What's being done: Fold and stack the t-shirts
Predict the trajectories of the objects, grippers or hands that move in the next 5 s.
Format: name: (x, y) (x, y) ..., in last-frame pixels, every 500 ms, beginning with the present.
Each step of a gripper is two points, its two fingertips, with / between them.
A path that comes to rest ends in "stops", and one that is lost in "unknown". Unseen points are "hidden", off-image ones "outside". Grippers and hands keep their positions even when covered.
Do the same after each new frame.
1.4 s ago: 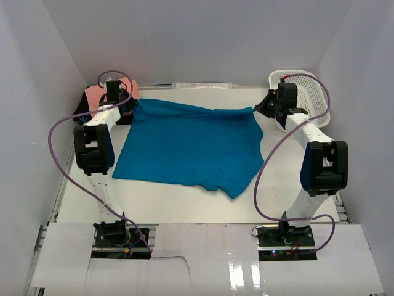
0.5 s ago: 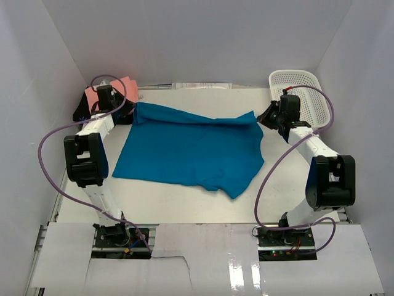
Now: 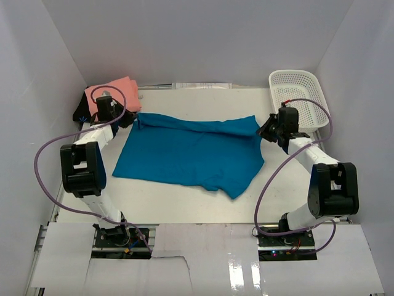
teal t-shirt: (192, 154) (193, 165) (194, 175) (195, 183) (196, 185) (195, 183) (196, 175) (196, 171) stops
robot's left gripper: (137, 115)/(137, 115) (141, 139)/(141, 139) (156, 170)/(156, 170) (158, 186)/(158, 186) (152, 162)/(152, 162) (149, 139)/(149, 139) (146, 122)/(146, 122) (147, 115)/(147, 115) (150, 116)/(150, 116) (147, 115)/(150, 113) (142, 111)/(151, 105)
robot's right gripper: (257, 132)/(257, 132) (242, 151)/(242, 151) (232, 176)/(232, 176) (247, 190)/(247, 190) (251, 166)/(251, 166) (267, 147)/(267, 147) (269, 126)/(269, 126) (267, 117)/(267, 117) (267, 121)/(267, 121) (266, 124)/(266, 124) (265, 124)/(265, 124)

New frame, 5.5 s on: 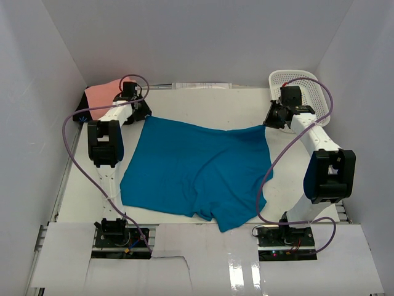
teal t-shirt: (196, 170) (196, 170) (196, 169) (196, 170) (196, 169) (195, 170) (195, 173) (194, 173) (194, 174) (192, 175) (192, 178)
robot's left gripper: (145, 118)/(150, 114) (147, 117)/(147, 117) (149, 114)/(149, 114) (149, 113)/(149, 113) (149, 113)/(149, 113) (147, 109)/(147, 109) (144, 120)/(144, 120) (143, 117)/(143, 117) (141, 117)/(141, 117) (140, 121)/(140, 121) (139, 127)/(139, 127)
robot's right gripper: (265, 124)/(265, 124) (265, 125)/(265, 125) (266, 126)/(266, 126) (266, 130)/(266, 130) (266, 133)/(266, 133) (265, 139)/(265, 139) (264, 142)/(264, 142) (265, 149)/(265, 149) (265, 154)/(265, 154) (262, 162)/(262, 162) (262, 171)/(262, 171)

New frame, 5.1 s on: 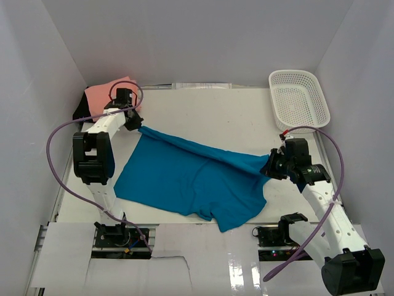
teal t-shirt: (191, 178) (191, 179) (191, 179) (191, 179) (191, 179) (191, 179) (193, 176) (197, 169) (202, 161) stops
robot's left gripper: (139, 127)/(139, 127) (138, 133)/(138, 133) (123, 130)/(133, 122) (152, 123)/(157, 119) (163, 127)/(163, 127) (166, 136)/(166, 136) (165, 140)/(165, 140) (161, 136)/(161, 136) (159, 136)/(159, 136) (158, 126)/(158, 126) (199, 115)/(199, 115)
robot's right gripper: (261, 171)/(261, 171) (256, 176)/(261, 177) (256, 172)/(268, 176) (258, 167)/(265, 170) (258, 166)/(260, 167) (256, 168)/(258, 169) (254, 165)/(257, 166) (255, 145)/(257, 146) (252, 129)/(255, 130) (255, 121)/(260, 122) (236, 131)/(243, 133)

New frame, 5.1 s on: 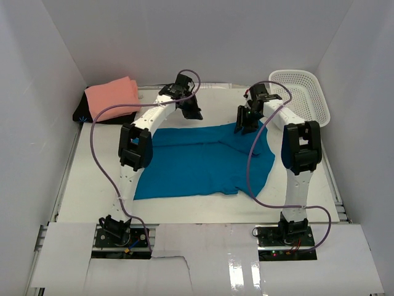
robot's left gripper: (202, 118)/(202, 118) (210, 125)/(210, 125) (212, 129)/(212, 129) (213, 134)/(213, 134) (212, 134)/(212, 134) stops
robot's right gripper: (235, 132)/(242, 133) (232, 136)/(238, 137) (232, 138)/(233, 138) (230, 142)/(231, 142) (229, 153)/(230, 154) (226, 147)/(236, 148) (230, 142)/(240, 140) (228, 143)/(234, 142) (227, 143)/(227, 143) (226, 150)/(227, 150) (222, 152)/(233, 152)

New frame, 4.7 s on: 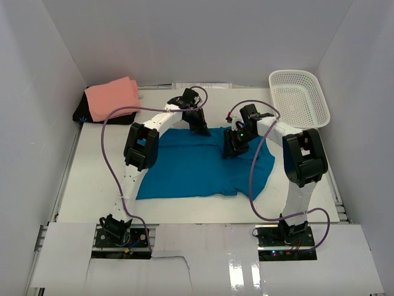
teal t-shirt: (201, 162) (201, 162) (201, 162) (203, 161) (204, 160) (204, 160) (206, 155) (204, 146) stops
robot's left gripper: (210, 135)/(210, 135) (204, 135)/(204, 135) (193, 129)/(193, 129) (175, 134)/(175, 134) (157, 130)/(157, 130) (157, 131)/(157, 131) (157, 128)/(157, 128) (154, 117)/(154, 117) (168, 86)/(171, 84) (203, 154)/(204, 154) (207, 152)/(209, 151)
robot's right gripper: (223, 157)/(230, 157) (232, 131)/(235, 131) (246, 129)/(246, 129) (258, 131)/(258, 131) (260, 131)/(260, 131) (259, 130)/(259, 130) (258, 123)/(258, 123) (259, 117)/(260, 118) (252, 116)/(262, 117) (240, 180)/(249, 180) (232, 180)/(243, 176)

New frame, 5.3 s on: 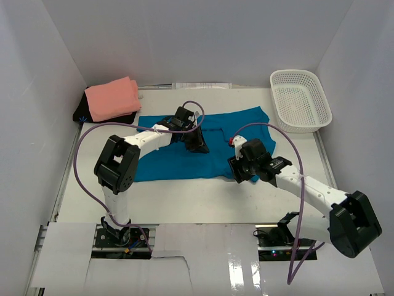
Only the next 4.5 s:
teal t-shirt: (204, 146) (204, 146) (204, 146) (204, 146) (204, 146) (204, 147) (203, 153) stops
robot's right gripper: (233, 176)/(241, 171) (230, 175)/(236, 171) (231, 178)/(236, 175) (231, 180)/(235, 177) (232, 174)/(232, 174) (225, 181)/(225, 181) (216, 182)/(217, 182) (234, 178)/(242, 178) (242, 198)/(248, 202) (244, 194)/(250, 198)

